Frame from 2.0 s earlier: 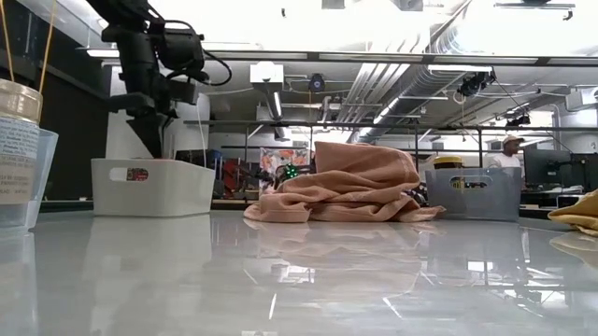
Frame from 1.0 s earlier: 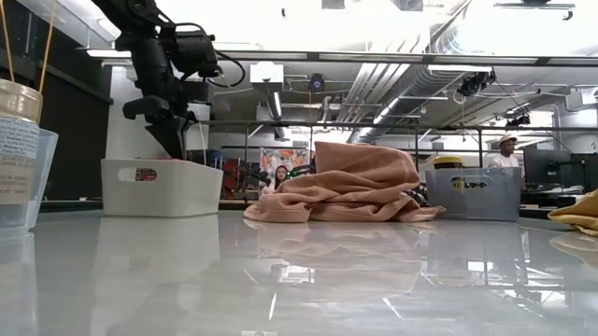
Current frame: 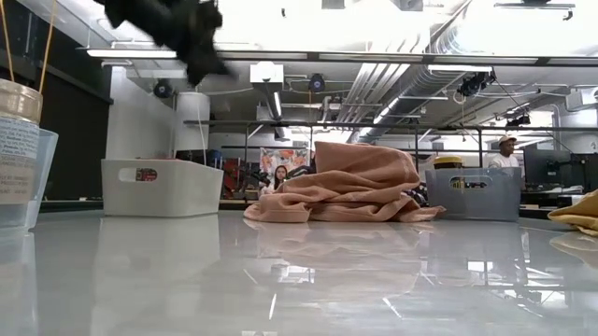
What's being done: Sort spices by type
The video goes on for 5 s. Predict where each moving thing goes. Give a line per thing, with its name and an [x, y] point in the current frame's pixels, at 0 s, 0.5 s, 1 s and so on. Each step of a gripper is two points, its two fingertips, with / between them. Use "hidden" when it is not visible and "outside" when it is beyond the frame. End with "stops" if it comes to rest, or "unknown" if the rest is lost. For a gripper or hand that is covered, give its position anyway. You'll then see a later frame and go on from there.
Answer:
robot's left gripper: [234, 85]/[234, 85] outside [181, 14]/[181, 14] [163, 44]/[163, 44] [163, 48]/[163, 48] stops
robot's right gripper: outside [485, 5]/[485, 5] outside outside outside [482, 12]/[482, 12] [470, 12]/[470, 12] [465, 39]/[465, 39] [463, 140]/[463, 140] [465, 148]/[465, 148] [465, 107]/[465, 107]

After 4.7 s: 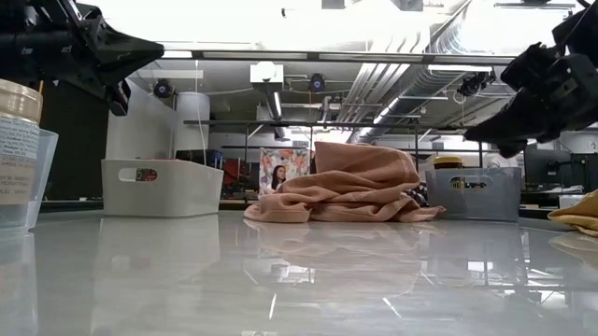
robot's left gripper: [163, 50]/[163, 50] [163, 50]/[163, 50] [156, 52]/[156, 52] [151, 45]/[151, 45] [148, 40]/[148, 40] stops
robot's right gripper: [464, 140]/[464, 140] [469, 79]/[469, 79] [469, 83]/[469, 83] stops

